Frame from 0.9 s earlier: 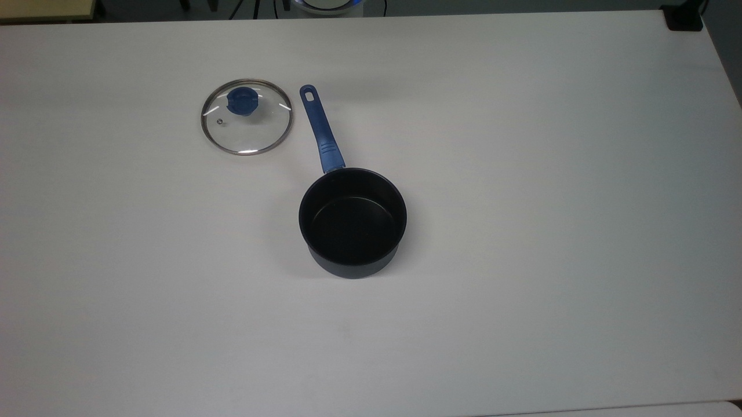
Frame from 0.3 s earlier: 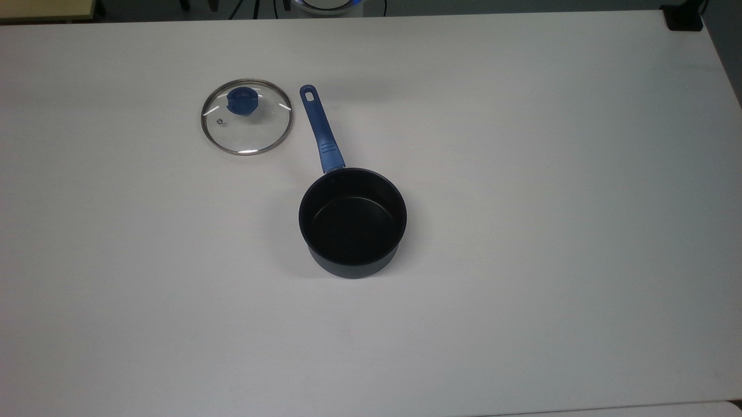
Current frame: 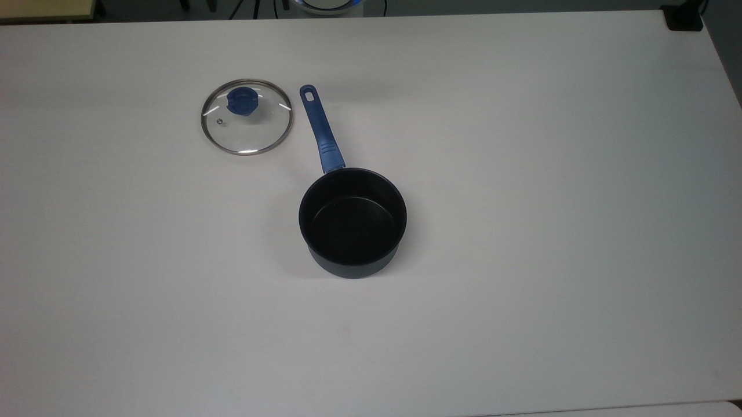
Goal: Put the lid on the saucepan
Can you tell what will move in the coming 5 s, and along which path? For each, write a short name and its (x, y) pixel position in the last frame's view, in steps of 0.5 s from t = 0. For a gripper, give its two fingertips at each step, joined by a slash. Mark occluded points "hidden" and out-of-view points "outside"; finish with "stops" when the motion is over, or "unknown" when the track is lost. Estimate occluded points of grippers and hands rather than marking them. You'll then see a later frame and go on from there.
glass lid with blue knob: (247, 116) (247, 116) (247, 116) (247, 116) (247, 116) (237, 110) (251, 125) (302, 189) (341, 206) (350, 209) (351, 211)
robot gripper: (213, 12)/(286, 9) (191, 32)/(259, 26) (198, 84)/(255, 78) (211, 108)/(264, 101) (224, 113)/(263, 109) (214, 105)/(253, 103) (224, 114)/(269, 116) (278, 176)/(324, 178) (317, 192)/(359, 194) (327, 195)/(369, 197) (325, 199)/(384, 208)

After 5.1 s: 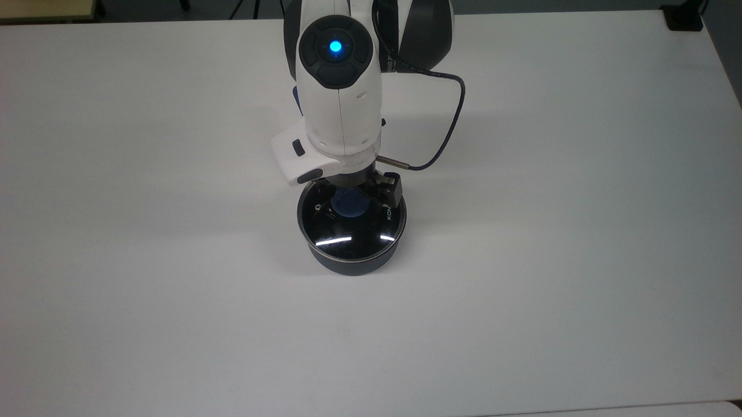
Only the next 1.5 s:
robot gripper: (323, 200)/(388, 212) (301, 139)/(370, 157) (262, 41)/(328, 63) outside

